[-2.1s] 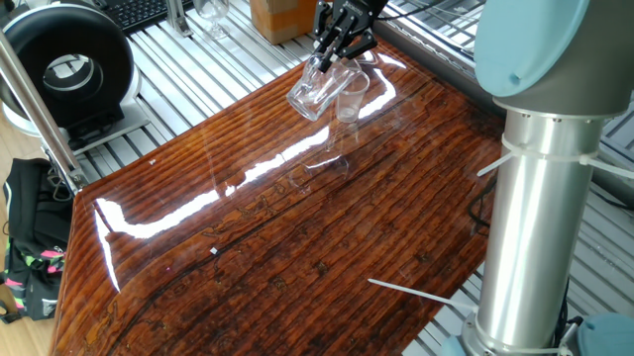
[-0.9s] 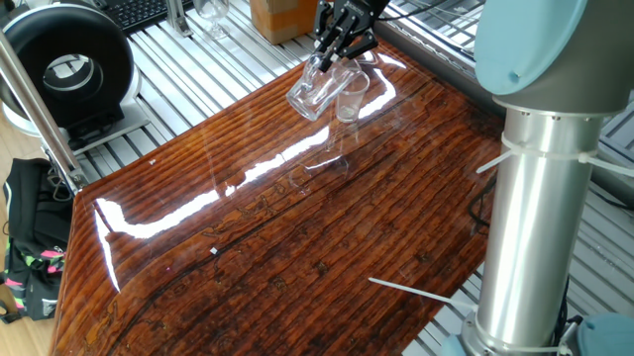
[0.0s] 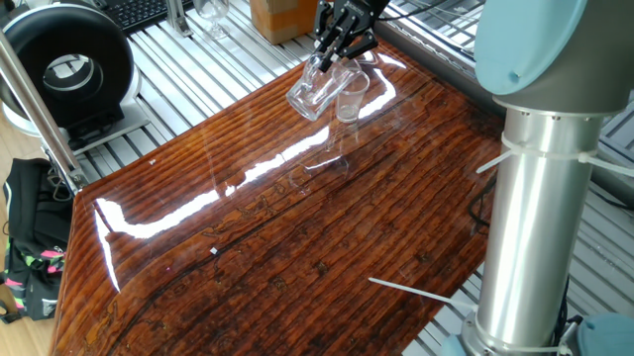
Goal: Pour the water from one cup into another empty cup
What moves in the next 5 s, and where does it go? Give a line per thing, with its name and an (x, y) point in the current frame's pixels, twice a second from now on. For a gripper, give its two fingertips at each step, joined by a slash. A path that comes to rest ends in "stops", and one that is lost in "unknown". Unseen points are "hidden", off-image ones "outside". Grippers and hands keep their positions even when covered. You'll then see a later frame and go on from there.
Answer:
clear glass mug with handle: (323, 86) (323, 86) (323, 86) (331, 91) (335, 92) (337, 94) (335, 99) (338, 107) (341, 114) (341, 114) (334, 117)
gripper: (314, 67)/(313, 66) (315, 68)/(314, 67) (317, 70)/(316, 70) (316, 75)/(316, 74) (313, 75)/(313, 75) (316, 79)/(315, 79) (318, 82)/(317, 81) (311, 90)/(311, 89) (316, 98)/(316, 98) stops

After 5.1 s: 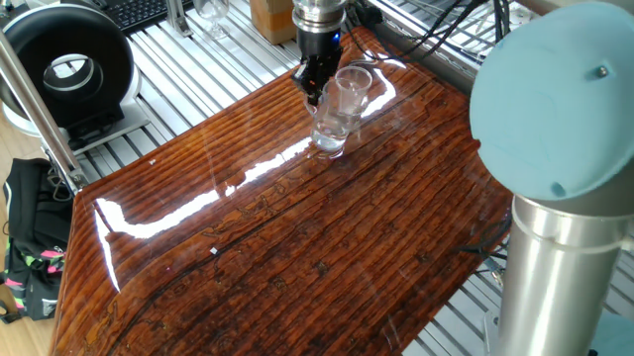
clear glass mug with handle: (334, 117) (338, 119) (342, 122) stops
gripper: (315, 106)/(315, 105) (324, 110)/(325, 109) (329, 112)/(330, 112) (327, 112)/(327, 111) (325, 112)/(325, 111) (324, 113)/(327, 110) (318, 115)/(331, 107) (314, 117)/(333, 104) (314, 111)/(332, 98) (317, 98)/(326, 91) (325, 89)/(326, 88)

